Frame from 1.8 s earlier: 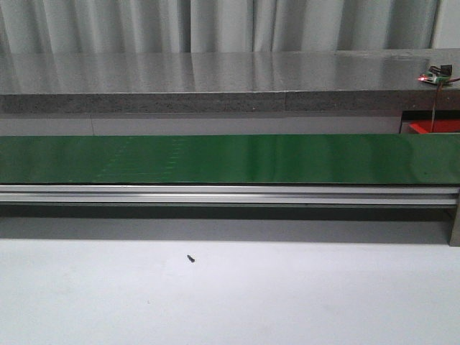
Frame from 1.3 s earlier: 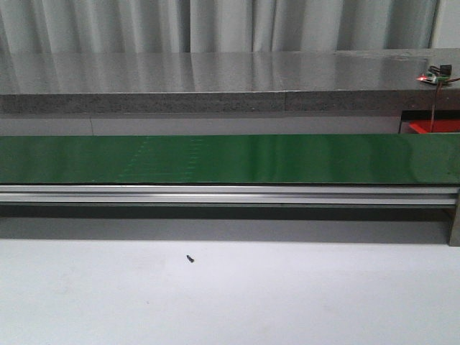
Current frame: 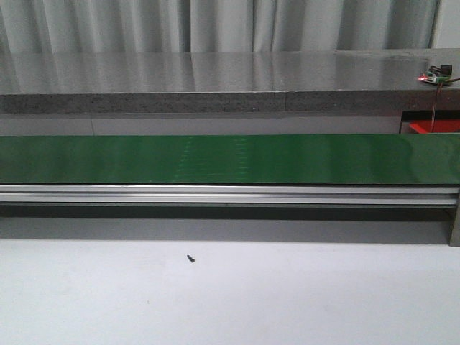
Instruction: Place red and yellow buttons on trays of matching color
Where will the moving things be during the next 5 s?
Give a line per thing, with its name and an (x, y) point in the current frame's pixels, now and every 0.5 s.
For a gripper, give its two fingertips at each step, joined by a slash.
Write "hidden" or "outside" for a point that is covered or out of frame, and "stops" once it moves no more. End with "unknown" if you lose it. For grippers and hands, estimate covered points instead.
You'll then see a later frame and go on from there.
red push button: hidden hidden hidden hidden hidden (10, 137) (29, 136) (47, 136) (65, 136) (85, 136) (105, 136)

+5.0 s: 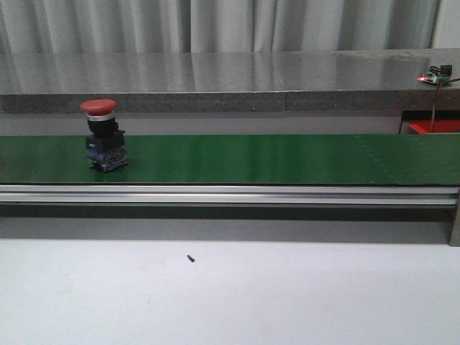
red push button: (105, 136) (128, 136) (150, 136) (173, 136) (193, 136) (210, 136) (230, 135) (252, 135) (275, 135) (299, 135) (327, 132)
yellow push button: hidden hidden (1, 149) (4, 143) (11, 135) (23, 134) (41, 133) (61, 133) (82, 133) (105, 132) (129, 132)
robot's right gripper: outside outside outside outside outside outside outside outside (313, 40)/(374, 44) (284, 91)/(343, 94) (312, 129)/(352, 128)

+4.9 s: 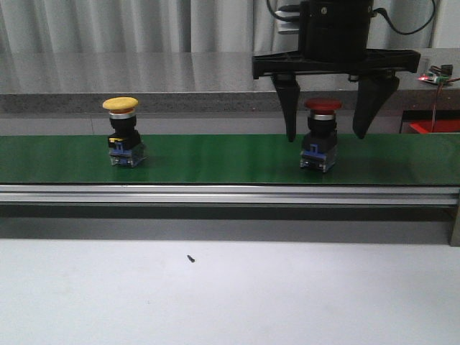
red push button: (321, 135) (351, 119) hidden hidden hidden hidden hidden hidden hidden hidden hidden
yellow push button: (124, 132) (146, 132) (167, 132) (189, 132) (210, 132) (231, 132) (252, 132) (274, 132) (297, 132) (320, 131) (340, 131)
robot's right gripper: (301, 130)/(354, 128) (339, 115)/(370, 114) outside outside outside outside outside outside (404, 25)/outside (324, 53)/(382, 60) (315, 118)/(371, 123)

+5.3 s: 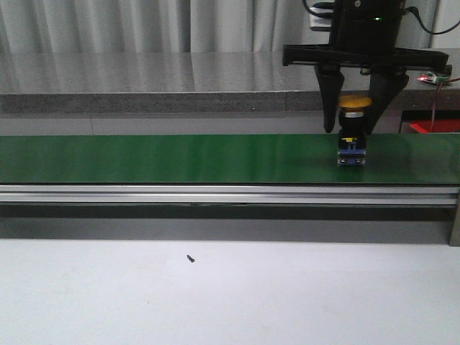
yellow push button: (353, 131) (383, 82) hidden hidden hidden hidden hidden hidden hidden hidden hidden
robot's right gripper: (332, 124)/(367, 125) (350, 88)/(382, 90) outside outside outside outside outside outside outside outside outside

